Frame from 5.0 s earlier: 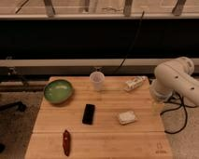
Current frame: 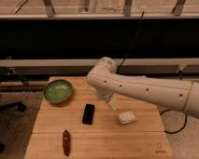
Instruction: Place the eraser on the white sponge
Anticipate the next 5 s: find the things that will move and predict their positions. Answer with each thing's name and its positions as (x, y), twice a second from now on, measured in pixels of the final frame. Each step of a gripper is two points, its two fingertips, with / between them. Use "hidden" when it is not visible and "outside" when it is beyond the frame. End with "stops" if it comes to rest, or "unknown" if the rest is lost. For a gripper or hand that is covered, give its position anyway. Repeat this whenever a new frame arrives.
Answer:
robot's right gripper: (113, 110)/(95, 97) (110, 109)/(90, 98) (106, 108)/(86, 99) (103, 107)/(83, 100) (102, 107)/(81, 103) (100, 108)/(79, 106) (99, 110)/(78, 109) (97, 111)/(77, 111) (96, 111)/(76, 112) stops

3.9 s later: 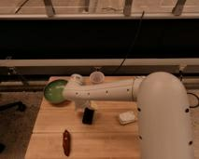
black eraser: (89, 114) (89, 114) (89, 114) (89, 114) (89, 114) (89, 114) (91, 112) (93, 111) (94, 109) (96, 107) (98, 106)
robot's right gripper: (96, 111)/(76, 112) (95, 111)/(76, 112) (95, 111)/(76, 112) (97, 113)/(77, 112) (98, 115)/(79, 114) (97, 117)/(83, 117) (90, 117)/(88, 117) (88, 115)/(87, 115) (83, 110)/(81, 110) (89, 108)/(87, 108) (94, 106)/(92, 106)

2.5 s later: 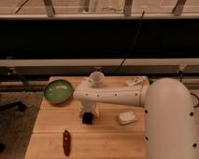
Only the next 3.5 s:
black eraser: (89, 114) (91, 112) (93, 111) (94, 109) (96, 107) (98, 106) (100, 104) (102, 102)
robot's right gripper: (97, 117)/(83, 117) (90, 117)/(88, 117) (88, 115)/(87, 115) (83, 110)/(81, 110) (89, 108)/(87, 108) (94, 106)/(92, 106) (98, 105)/(96, 105) (102, 104)/(101, 104)

